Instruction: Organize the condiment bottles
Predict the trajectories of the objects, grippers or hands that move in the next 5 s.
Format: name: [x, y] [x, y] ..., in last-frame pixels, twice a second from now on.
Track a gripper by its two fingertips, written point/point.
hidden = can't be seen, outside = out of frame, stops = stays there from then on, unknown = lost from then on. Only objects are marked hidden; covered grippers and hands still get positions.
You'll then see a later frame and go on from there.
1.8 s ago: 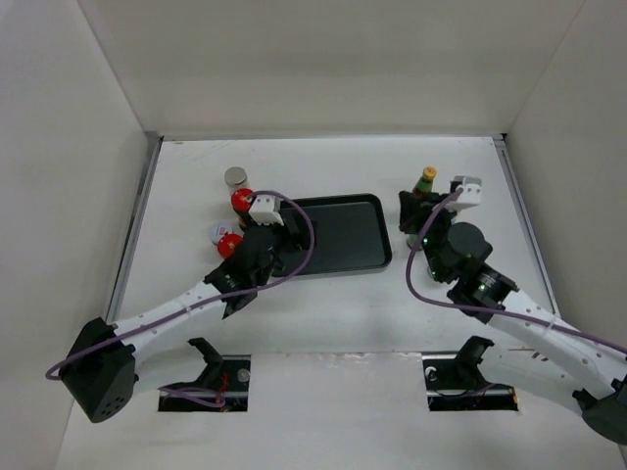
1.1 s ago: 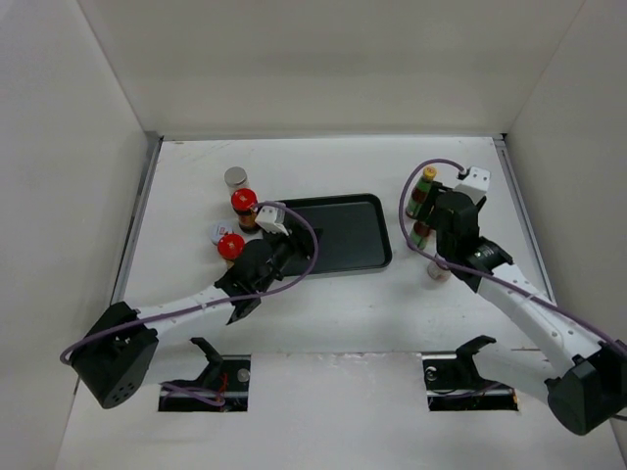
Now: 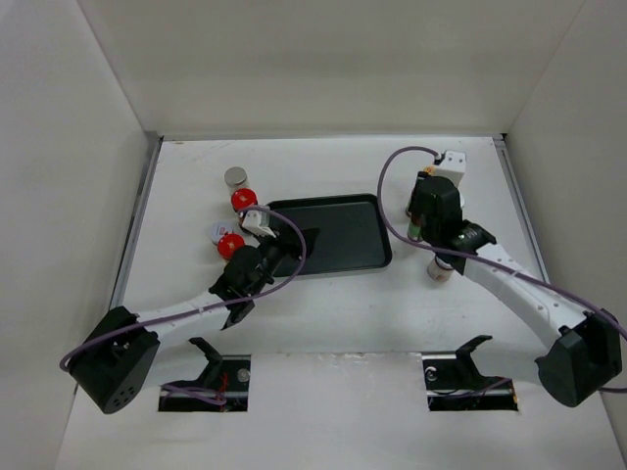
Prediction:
yellow-capped sauce bottle: [420, 217] [399, 206] [381, 199] [365, 194] stops
yellow-capped sauce bottle: [421, 193] [421, 193] [421, 193] [421, 193] [421, 193] [421, 195] [399, 207] [361, 222] [328, 203] [316, 196] [315, 197]
robot's left gripper: [298, 226]/[316, 227] [295, 225]/[313, 226] [294, 225]/[313, 226] [294, 224]/[312, 225] [295, 225]/[313, 226] [295, 225]/[314, 226] [295, 225]/[314, 226] [291, 224]/[310, 224] [284, 223]/[302, 222] stops
robot's right gripper: [419, 190]/[433, 193] [372, 172]/[385, 173] [362, 172]/[375, 172] [378, 159]/[394, 161] [419, 167]/[443, 174] [424, 171]/[437, 174] [404, 180]/[417, 182] [354, 199]/[367, 198] [318, 179]/[331, 177] [304, 171]/[325, 168] [365, 173]/[370, 173]

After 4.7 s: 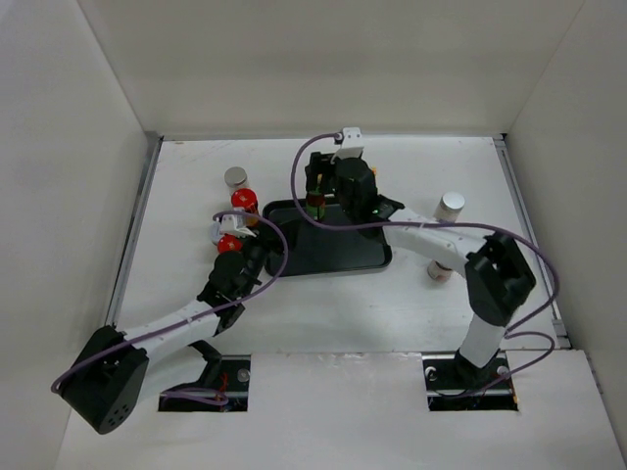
small white-lidded jar: [444, 263] [444, 263] [444, 263] [443, 263] [438, 259] [416, 250] [351, 227] [333, 213] hidden [337, 209] [337, 209]
robot's left gripper: [278, 220]/[297, 219] [288, 227]/[308, 227] stops
robot's right gripper: [307, 167]/[332, 164] [409, 206]/[427, 209] [441, 255]/[469, 268] [440, 246]/[464, 259] [437, 246]/[458, 257] [412, 234]/[435, 241] [340, 216]/[362, 214] [321, 203]/[342, 198] [328, 195]/[350, 192] [325, 185]/[350, 183] [364, 195]/[372, 195]

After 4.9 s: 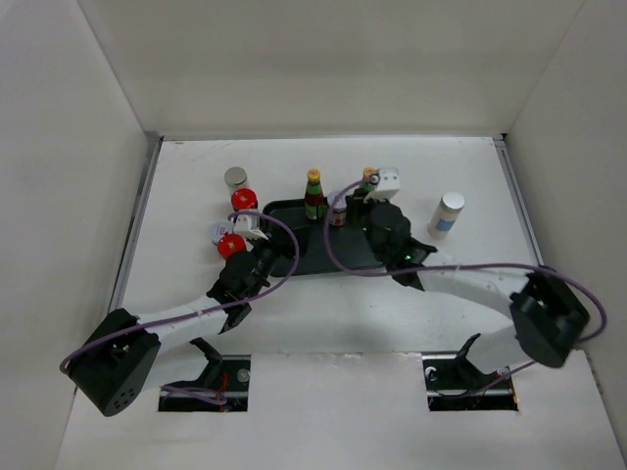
white shaker with blue label: [446, 215] [446, 215] [446, 215] [410, 212] [367, 233] stops
white shaker with blue label: [239, 190] [239, 190] [239, 190] [239, 190] [239, 190] [239, 190] hidden hidden hidden [282, 176] [285, 196]
robot's left gripper: [290, 226]/[310, 226] [293, 229]/[312, 229] [293, 229]/[313, 229] [294, 231]/[313, 231] [290, 223]/[310, 222] [251, 200]/[282, 192] [221, 196]/[255, 185] [222, 183]/[252, 174] [227, 181]/[247, 176] [244, 153]/[267, 150] [270, 187]/[291, 185]
robot's right gripper: [348, 195]/[357, 194] [440, 193]/[469, 207] [442, 195]/[464, 205] [406, 196]/[429, 201] [357, 218]/[381, 217] [360, 204]/[393, 203] [361, 219]/[369, 219] [348, 220]/[368, 219] stops

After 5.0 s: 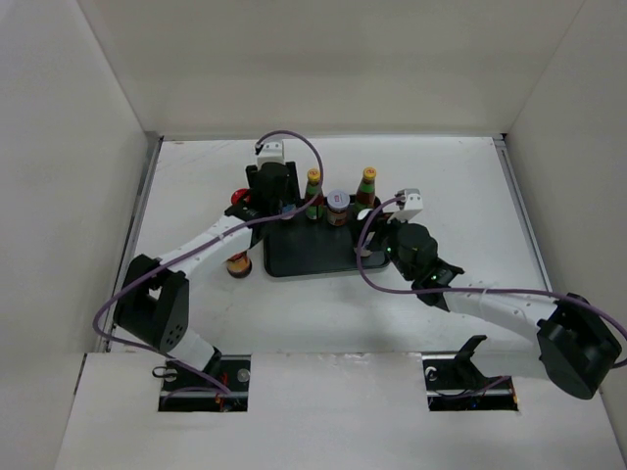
red-lidded sauce jar: [234, 255] [234, 255] [234, 255] [234, 255] [234, 255] hidden hidden [333, 231] [337, 232] stops
robot's left gripper: [270, 187]/[291, 186] [267, 195]/[298, 193] [230, 201]/[267, 192] [210, 249]/[246, 239] [218, 254]/[250, 246] [220, 243]/[248, 240] [293, 225]/[320, 228] [319, 225]/[344, 229] [326, 220]/[360, 224] [270, 203]/[307, 198] [226, 210]/[258, 199]
robot's right gripper: [349, 221]/[370, 219] [348, 219]/[374, 218] [347, 219]/[374, 217] [346, 219]/[375, 217] [346, 219]/[374, 217] [346, 219]/[374, 217] [369, 215]/[389, 217] [382, 211]/[397, 214] [378, 209]/[400, 214] [380, 210]/[401, 215] [374, 215]/[396, 219]

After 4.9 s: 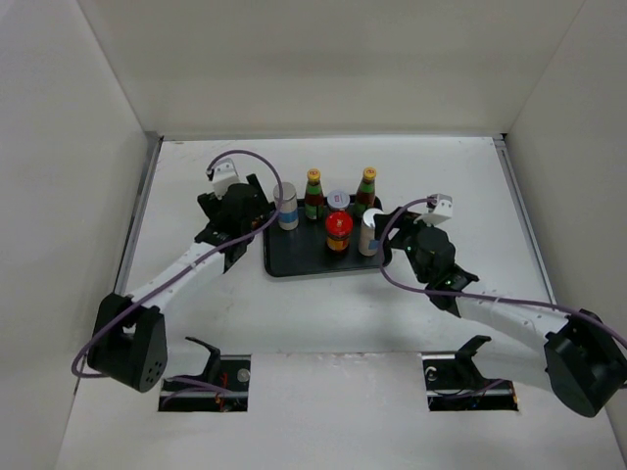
robot's left gripper: [224, 209]/[256, 197] [230, 205]/[260, 196] [234, 205]/[258, 198] [230, 195]/[255, 189] [246, 204]/[273, 201] [288, 221]/[314, 223] [301, 223]/[327, 225] [254, 202]/[292, 194] [209, 235]/[239, 220] [210, 237]/[230, 227] [236, 226]/[259, 220]

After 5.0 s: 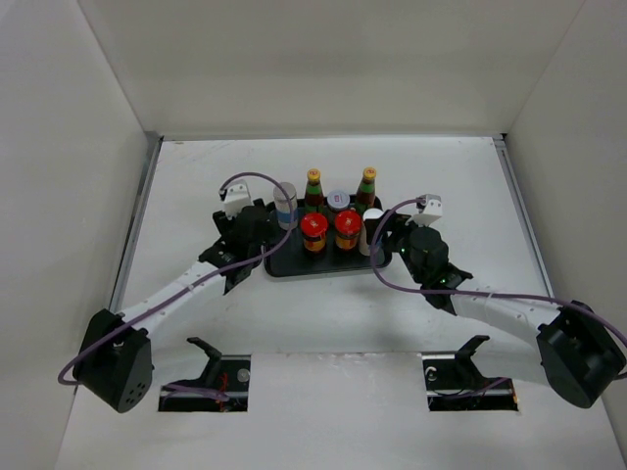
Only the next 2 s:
robot's left gripper: [237, 226]/[259, 220] [269, 229]/[291, 225] [270, 237]/[294, 233] [251, 213]/[288, 205] [228, 240]/[260, 225]
robot's right gripper: [366, 220]/[391, 222] [366, 219]/[391, 222] [366, 219]/[391, 222] [367, 216]/[393, 219] [404, 207]/[406, 208]

